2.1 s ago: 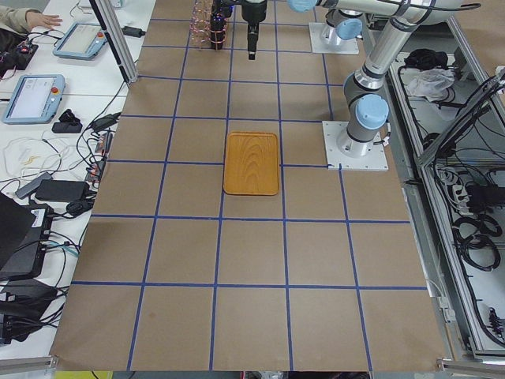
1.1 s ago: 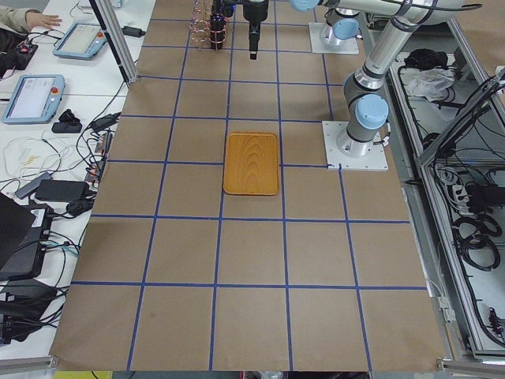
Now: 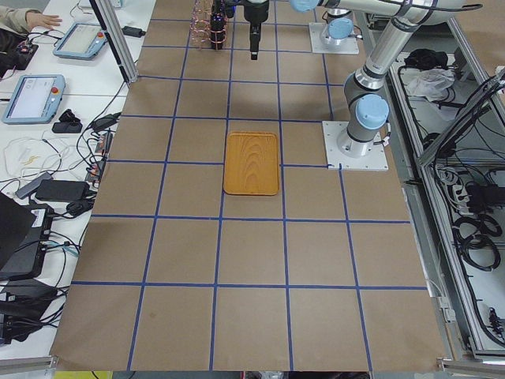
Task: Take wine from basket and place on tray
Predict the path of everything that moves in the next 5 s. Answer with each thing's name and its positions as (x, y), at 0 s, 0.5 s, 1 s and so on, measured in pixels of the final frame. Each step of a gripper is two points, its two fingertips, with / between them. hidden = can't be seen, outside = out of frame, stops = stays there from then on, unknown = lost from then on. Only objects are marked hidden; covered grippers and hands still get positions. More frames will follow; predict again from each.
dark wine bottle: (219, 19) (219, 19) (218, 13) (218, 6) hidden hidden hidden hidden (262, 83) (264, 87) (265, 92)
robot's left gripper: (254, 60)/(256, 45) (254, 60)/(255, 45) (254, 60)/(255, 45) (253, 62)/(254, 46) (252, 68)/(252, 52) (250, 77)/(251, 60) (250, 89)/(251, 72) (250, 94)/(252, 76) stops
robot's right gripper: outside (221, 0)/outside outside outside outside outside (264, 34)/(266, 29) (264, 58)/(267, 54) (264, 69)/(267, 64) (267, 72)/(270, 67) (260, 60)/(266, 48)

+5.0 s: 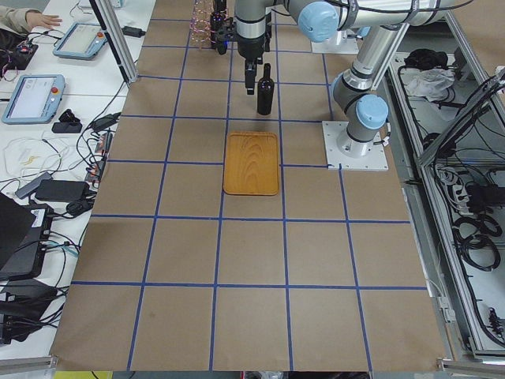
robot's left gripper: (251, 93)/(252, 75) (250, 79)/(253, 62) (261, 61)/(263, 46) (265, 58)/(268, 43) (267, 60)/(271, 44) (270, 61)/(274, 46) (272, 71)/(275, 56) (270, 75)/(273, 61) (270, 77)/(273, 65) (270, 78)/(273, 68) (270, 76)/(272, 71)
robot's right gripper: (259, 59)/(266, 47) (253, 20)/(256, 8) outside outside outside stops

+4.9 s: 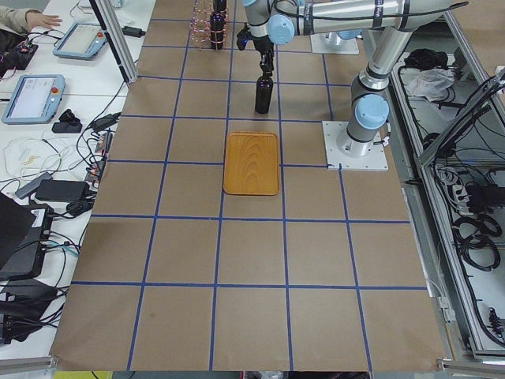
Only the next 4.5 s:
dark wine bottle: (264, 90) (257, 93) (252, 100) (249, 117) (249, 130) (250, 140) (250, 145) stops
robot's left gripper: (270, 76)/(272, 71) (268, 74)/(269, 69) (259, 82)/(260, 77) (256, 103)/(257, 97) (257, 120)/(259, 114) (255, 128)/(258, 122) (254, 132)/(257, 126) (253, 133)/(258, 118) (254, 112)/(256, 96) (253, 82)/(252, 66)

